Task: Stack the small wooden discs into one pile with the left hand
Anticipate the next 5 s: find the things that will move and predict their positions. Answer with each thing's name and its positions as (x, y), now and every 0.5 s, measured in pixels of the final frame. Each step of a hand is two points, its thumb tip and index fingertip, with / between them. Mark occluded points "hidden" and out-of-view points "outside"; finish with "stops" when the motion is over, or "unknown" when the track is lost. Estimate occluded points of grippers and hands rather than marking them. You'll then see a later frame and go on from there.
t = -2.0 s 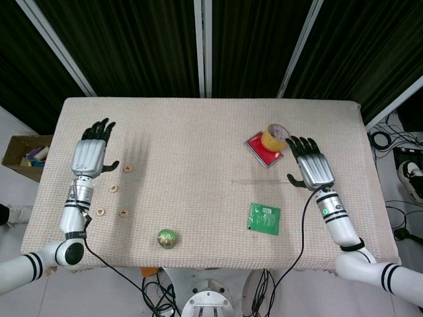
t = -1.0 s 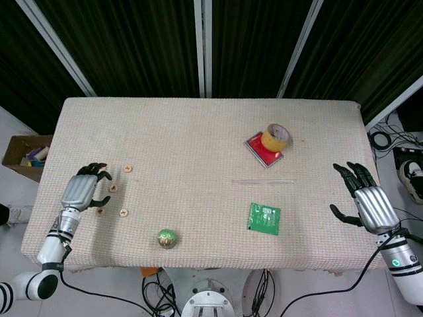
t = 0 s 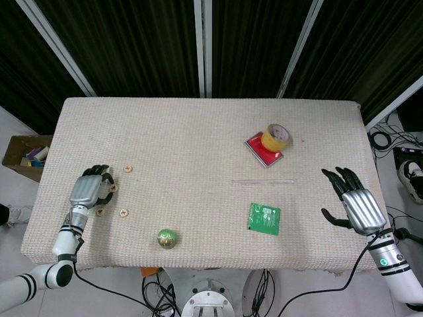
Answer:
small wooden disc: (114, 188) (121, 175) (126, 168) stops
small wooden disc: hidden hidden hidden hidden hidden hidden hidden (101, 168) (101, 168) (100, 168) (121, 162)
left robot hand: (112, 193)/(112, 184) (119, 180)/(119, 171) (124, 172)/(125, 164) (125, 171)/(125, 163) (125, 172)/(125, 164) (126, 172)/(126, 164) (124, 170)/(126, 160) (102, 174)/(103, 162) (105, 173)/(105, 163) (103, 171)/(103, 164) (123, 166)/(124, 159)
right robot hand: (323, 209)/(322, 170) (325, 208)/(326, 169) (329, 208)/(331, 168) (331, 208)/(334, 168) (333, 208)/(336, 169) (333, 208)/(337, 169) (334, 207)/(338, 169) (332, 207)/(335, 168) (332, 207)/(336, 168) (334, 207)/(338, 169) (335, 208)/(340, 170)

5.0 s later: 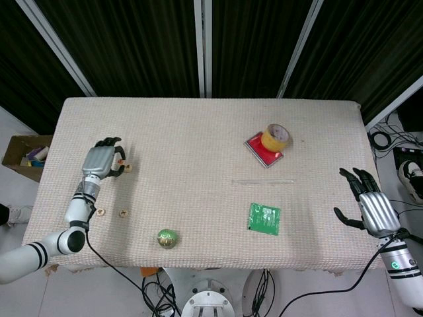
left robot hand: (123, 166)/(124, 159) (128, 168)/(129, 162) (130, 167)/(131, 163) (123, 167)/(125, 161) (114, 168)/(117, 163) (115, 168)/(119, 163) (118, 168)/(122, 164) (119, 168)/(122, 163) (112, 172)/(115, 162) (100, 211)/(100, 197) (100, 219)/(102, 208)

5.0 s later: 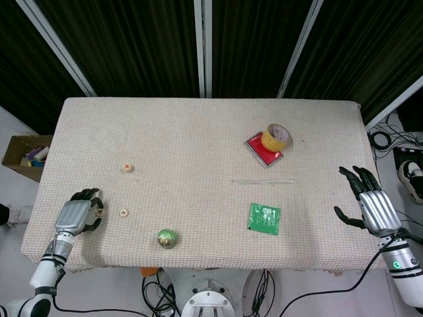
small wooden disc: (100, 212) (100, 209) (110, 192) (128, 167) stops
left robot hand: (100, 219)/(102, 208) (100, 213)/(102, 205) (109, 196)/(110, 188) (126, 171)/(128, 164) (125, 170)/(127, 162) (124, 170)/(126, 162) (125, 169)/(127, 162) (125, 169)/(127, 162) (122, 174)/(125, 162) (116, 193)/(117, 180) (120, 211)/(123, 199)

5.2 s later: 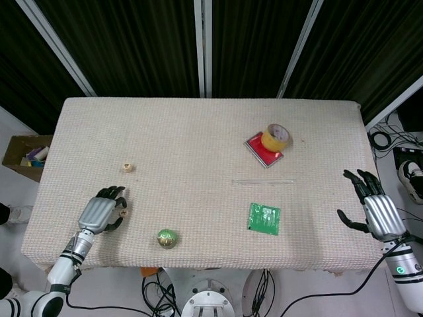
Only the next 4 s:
small wooden disc: (124, 213) (124, 213) (117, 204) (123, 171) (126, 166) stops
left robot hand: (122, 218)/(126, 207) (124, 217)/(127, 209) (117, 208)/(120, 199) (124, 176)/(126, 167) (127, 170)/(128, 162) (127, 169)/(128, 161) (125, 169)/(127, 161) (123, 170)/(124, 154) (72, 181)/(67, 158)
right robot hand: (338, 210)/(344, 172) (338, 210)/(344, 172) (337, 209)/(343, 171) (336, 209)/(341, 170) (337, 209)/(343, 171) (339, 209)/(345, 172) (340, 210)/(347, 172) (342, 209)/(349, 172) (350, 209)/(357, 171)

